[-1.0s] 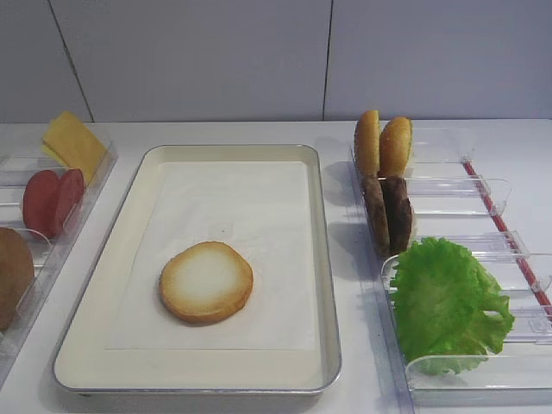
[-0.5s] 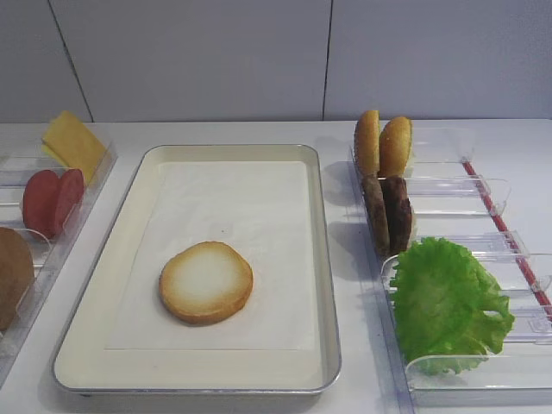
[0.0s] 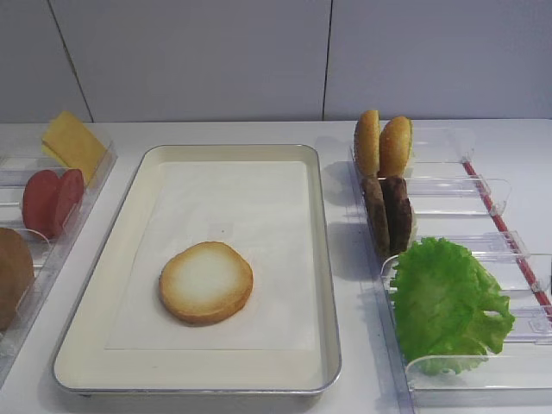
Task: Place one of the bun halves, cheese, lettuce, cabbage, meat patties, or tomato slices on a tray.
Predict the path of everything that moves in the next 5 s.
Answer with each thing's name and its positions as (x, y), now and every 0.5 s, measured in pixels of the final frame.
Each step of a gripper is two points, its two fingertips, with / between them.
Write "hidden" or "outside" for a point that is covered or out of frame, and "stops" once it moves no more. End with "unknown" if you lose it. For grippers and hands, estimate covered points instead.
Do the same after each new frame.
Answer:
round green lettuce leaf: (438, 300) (438, 300) (436, 301) (431, 301) (402, 292) (298, 257) (236, 244) (219, 255) (202, 266) (193, 274) (196, 278)
robot's right gripper: outside (446, 275)/(500, 303) (413, 280)/(464, 307) (389, 296)/(423, 309) (403, 305)/(407, 306) (332, 236)/(336, 237) (180, 219)/(185, 220) (158, 253)/(162, 253) (197, 272)/(201, 271) (199, 265)/(203, 264) (195, 267)/(219, 264)

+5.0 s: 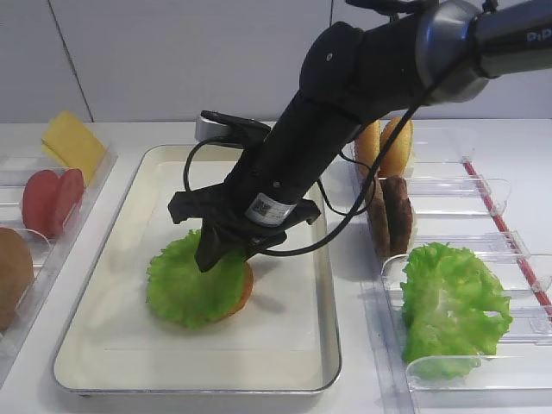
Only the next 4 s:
robot's right gripper: (195, 267)/(219, 264) (228, 257)/(263, 247) (237, 224)/(276, 215) (238, 134)/(284, 132) (454, 124)/(502, 102) outside stops

